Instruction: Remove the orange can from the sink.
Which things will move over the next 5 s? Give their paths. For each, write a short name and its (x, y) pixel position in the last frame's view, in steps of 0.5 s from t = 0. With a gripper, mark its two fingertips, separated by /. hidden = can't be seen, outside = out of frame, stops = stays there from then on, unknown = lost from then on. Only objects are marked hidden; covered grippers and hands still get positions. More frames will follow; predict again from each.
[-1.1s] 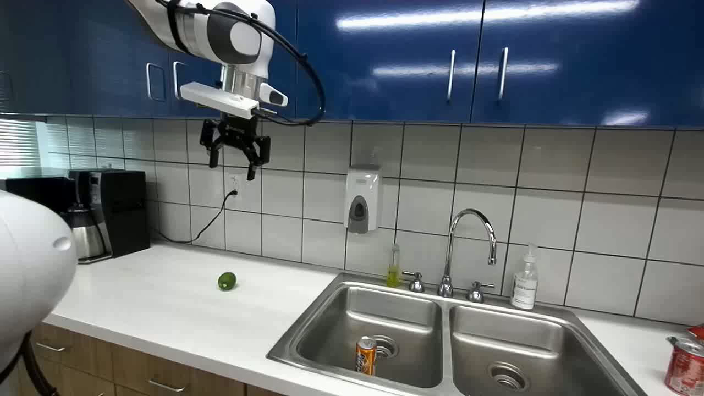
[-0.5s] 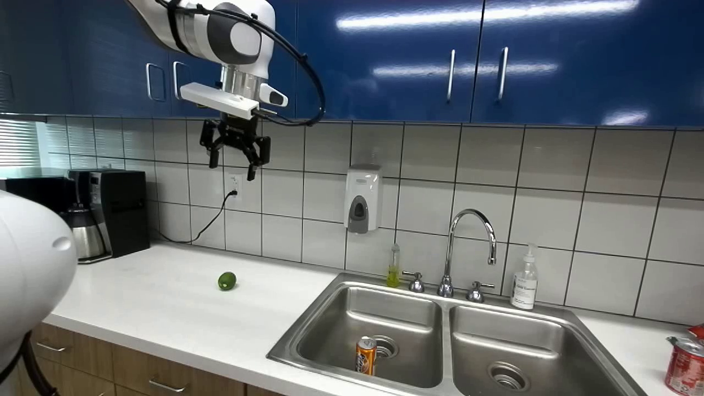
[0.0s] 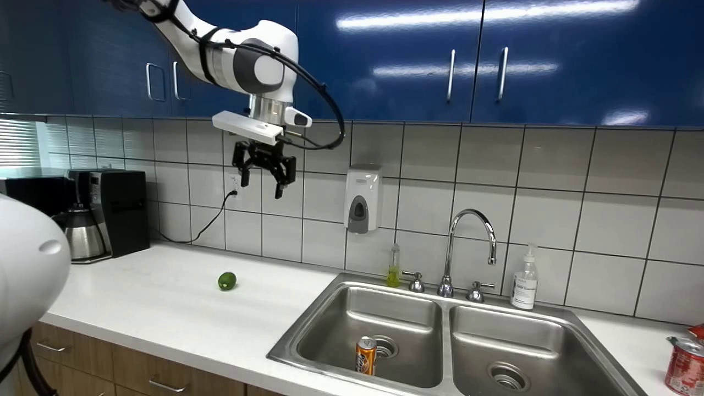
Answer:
gripper: (278, 196)/(246, 186) (306, 226)/(276, 216) (324, 252)/(295, 242) (340, 280)/(312, 270) (358, 300)/(330, 289) (372, 319)/(344, 306) (372, 333)/(345, 320) (373, 342)/(346, 329) (375, 351)/(348, 339) (379, 354)/(352, 342) (380, 358)/(353, 346)

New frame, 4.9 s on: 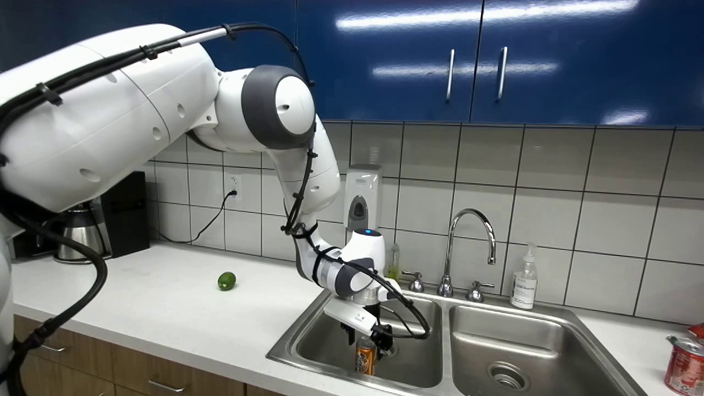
orange soda can: (365, 358) (365, 357) (360, 350) (348, 315) (321, 298) (292, 283) (272, 283) (260, 295) (248, 307) stops
gripper: (379, 357)/(352, 345) (375, 358)/(357, 350) (370, 347)/(352, 340) (358, 312)/(341, 307) (333, 283)/(315, 279) (304, 270)/(285, 266) (275, 278)/(255, 275) (260, 294)/(240, 291) (258, 304)/(237, 301) (260, 304)/(234, 301) (264, 299)/(232, 295)

